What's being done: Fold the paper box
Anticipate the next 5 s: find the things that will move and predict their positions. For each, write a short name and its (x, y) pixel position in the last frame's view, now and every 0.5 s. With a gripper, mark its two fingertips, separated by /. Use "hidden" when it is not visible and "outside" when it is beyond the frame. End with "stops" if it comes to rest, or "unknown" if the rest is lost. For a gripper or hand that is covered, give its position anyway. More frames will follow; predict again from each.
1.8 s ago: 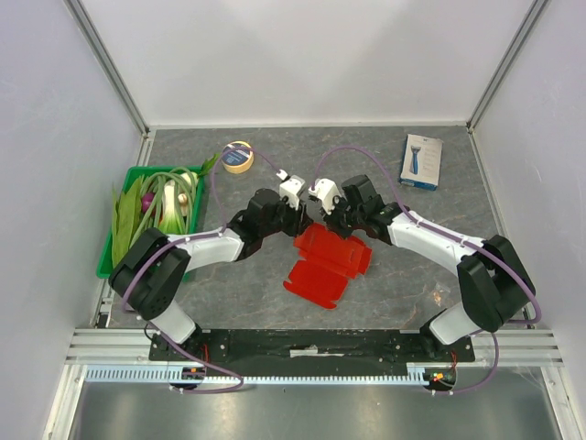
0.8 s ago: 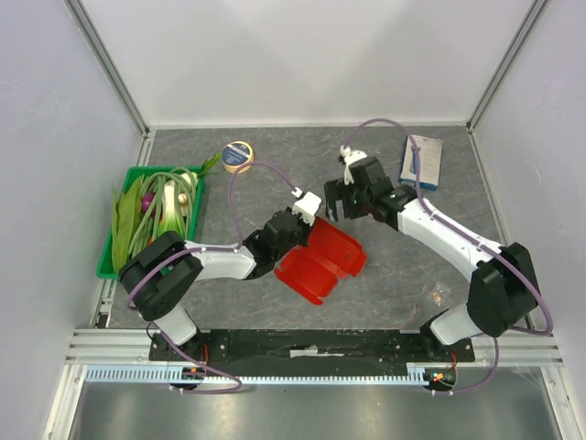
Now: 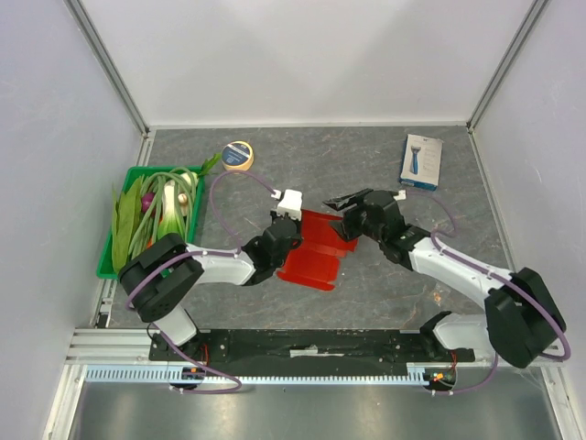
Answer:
red paper box: (316, 248) (315, 244) (315, 237) (319, 240) (322, 241) (326, 242) (329, 244) (330, 246) (330, 246) (329, 244) (331, 241)
robot's left gripper: (297, 213)/(297, 213) (294, 210)/(294, 210) (292, 213)/(295, 214) (253, 208)/(265, 206) (275, 226)/(277, 226) (295, 231)/(296, 231) (303, 238)/(306, 239) (305, 239)/(309, 240) (301, 230)/(308, 233) (305, 225)/(307, 226) (304, 218)/(305, 218)
robot's right gripper: (325, 202)/(330, 221) (323, 208)/(324, 217) (318, 208)/(318, 208) (320, 215)/(320, 215) (320, 216)/(320, 216) (322, 214)/(322, 214) (326, 218)/(326, 218) (328, 220)/(328, 220) (326, 221)/(326, 221) (327, 221)/(327, 221) (320, 240)/(320, 240)

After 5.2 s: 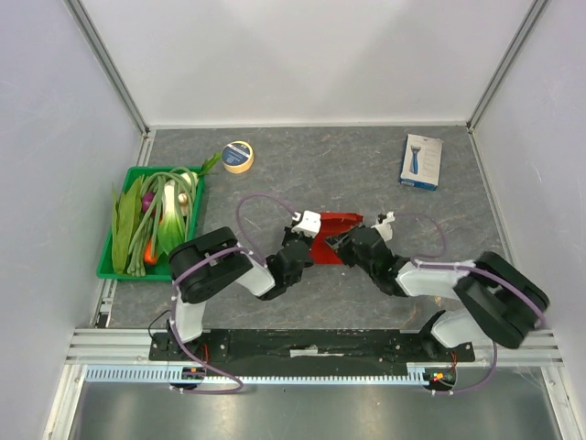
red paper box: (333, 238) (325, 250) (323, 252) (324, 246) (324, 242) (317, 238) (317, 235) (315, 232) (316, 230) (314, 232) (310, 237)
robot's left gripper: (302, 221)/(302, 221) (303, 228)/(304, 228) (302, 231)/(302, 231) (300, 228)/(300, 228) (286, 229)/(300, 232) (270, 242)/(285, 245) (283, 223)/(296, 227) (289, 215)/(297, 218) (291, 210)/(298, 212) (292, 211)/(292, 211) (290, 218)/(290, 218)
robot's right gripper: (326, 238)/(330, 242) (324, 222)/(336, 239) (324, 223)/(327, 231) (326, 225)/(326, 225) (323, 226)/(323, 226) (322, 218)/(322, 218) (320, 214)/(320, 214) (319, 212)/(319, 212) (322, 208)/(322, 208) (317, 209)/(324, 230) (318, 218)/(339, 221)

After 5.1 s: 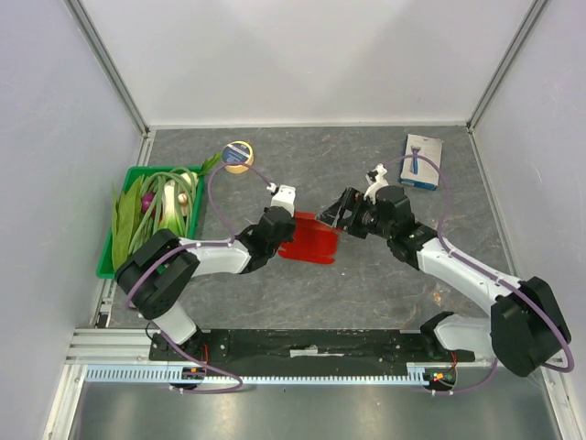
red paper box: (309, 238) (313, 240) (314, 241) (316, 239) (317, 237) (317, 236) (316, 236) (316, 236) (316, 234) (320, 234) (321, 235)
robot's left gripper: (289, 220)/(289, 220) (291, 226)/(291, 226) (290, 226)/(290, 226) (290, 226)/(290, 226) (293, 223)/(293, 223) (283, 238)/(291, 240) (282, 229)/(294, 232) (287, 218)/(297, 221) (294, 212)/(295, 213) (297, 211)/(297, 211) (299, 213)/(299, 213)
robot's right gripper: (317, 218)/(335, 224) (320, 218)/(326, 230) (320, 218)/(322, 225) (320, 214)/(320, 214) (322, 215)/(322, 215) (323, 214)/(323, 214) (323, 214)/(323, 214) (322, 213)/(322, 213) (322, 210)/(322, 210) (326, 211)/(326, 211) (327, 213)/(327, 213)

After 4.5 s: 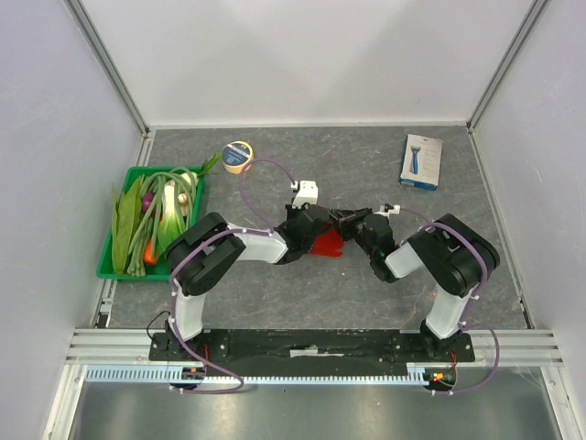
robot's left gripper: (297, 211)/(297, 211) (299, 213)/(299, 213) (298, 213)/(298, 213) (279, 228)/(292, 228) (255, 237)/(270, 237) (269, 212)/(290, 211) (282, 222)/(297, 216) (292, 220)/(297, 218) (277, 224)/(293, 219) (274, 216)/(293, 214) (278, 229)/(297, 233)
robot's right gripper: (326, 211)/(326, 211) (327, 213)/(327, 213) (328, 212)/(328, 212) (322, 216)/(322, 216) (320, 215)/(320, 215) (319, 214)/(319, 214) (319, 214)/(319, 214) (320, 214)/(320, 214) (322, 214)/(322, 214) (319, 215)/(327, 223) (343, 212)/(365, 212)

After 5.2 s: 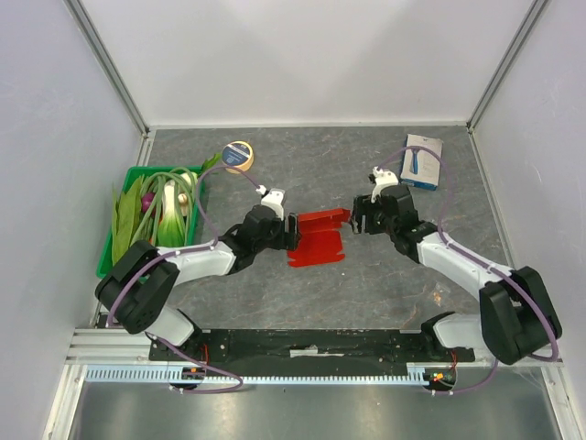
red paper box: (317, 237) (317, 237) (317, 237) (317, 238) (314, 237) (309, 236) (302, 233) (297, 227) stops
robot's left gripper: (278, 230)/(299, 234) (276, 224)/(300, 229) (275, 225)/(296, 226) (279, 230)/(295, 233) (287, 219)/(291, 220) (283, 217)/(283, 217) (275, 206)/(275, 206) (269, 202)/(269, 202) stops
robot's right gripper: (351, 219)/(372, 216) (351, 215)/(369, 212) (342, 207)/(355, 207) (345, 207)/(358, 207) (330, 213)/(347, 211) (327, 217)/(338, 217) (322, 208)/(333, 208) (318, 204)/(329, 204) (315, 207)/(325, 206) (314, 209)/(326, 208) (313, 200)/(325, 199)

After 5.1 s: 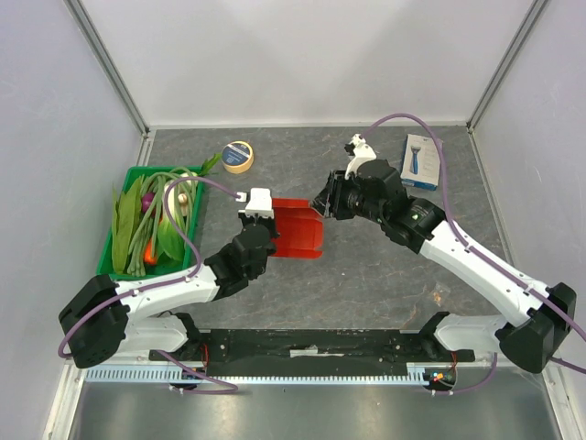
robot's right gripper: (312, 202)/(322, 201) (311, 206)/(321, 206) (306, 204)/(314, 205) (304, 202)/(304, 202) (306, 203)/(315, 208) (328, 207)/(336, 206) (326, 208)/(332, 207) (320, 210)/(320, 210) (303, 217)/(303, 217) (311, 228)/(322, 221) (328, 230)/(335, 222)

